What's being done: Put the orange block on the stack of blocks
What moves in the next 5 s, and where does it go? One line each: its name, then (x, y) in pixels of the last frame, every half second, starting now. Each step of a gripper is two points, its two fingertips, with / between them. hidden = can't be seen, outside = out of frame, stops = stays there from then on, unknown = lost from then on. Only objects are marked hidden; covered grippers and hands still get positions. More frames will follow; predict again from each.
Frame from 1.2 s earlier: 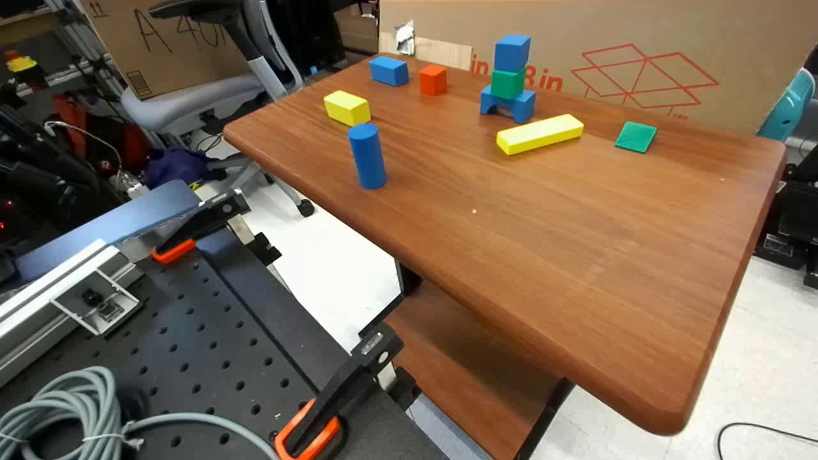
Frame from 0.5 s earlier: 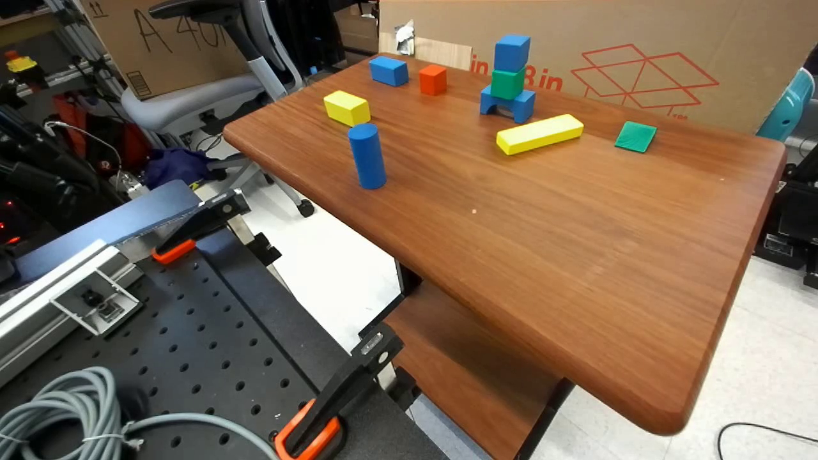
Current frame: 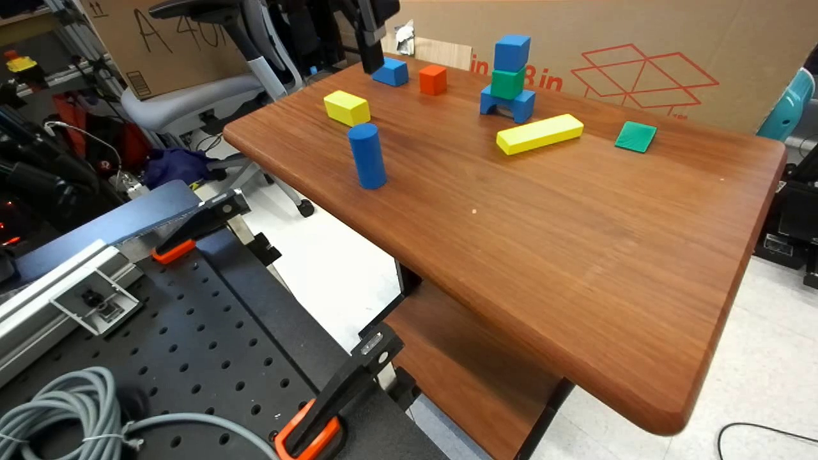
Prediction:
black robot gripper: (321, 54)/(374, 70) (360, 60)/(418, 76) (376, 62)/(433, 76) (391, 64)/(446, 76) (398, 69)/(452, 81) (404, 72)/(455, 83) (415, 79)/(451, 87) (432, 65)/(458, 74) outside outside outside

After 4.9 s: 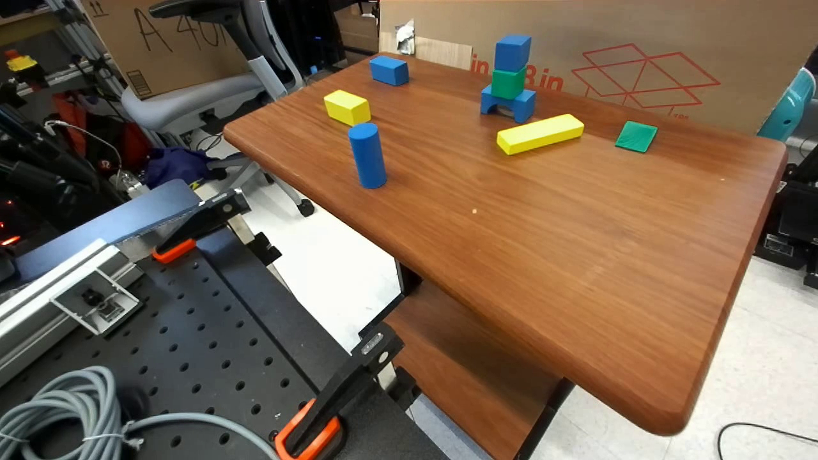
orange block: hidden hidden hidden hidden (511, 2) (504, 8) (497, 14) (486, 22) (503, 12) (509, 24) (510, 26)
black robot gripper: outside outside outside outside outside outside (484, 8)/(514, 18) (473, 18)/(501, 30) (490, 7)/(520, 17) (495, 23)/(526, 32) (487, 27)/(537, 37)

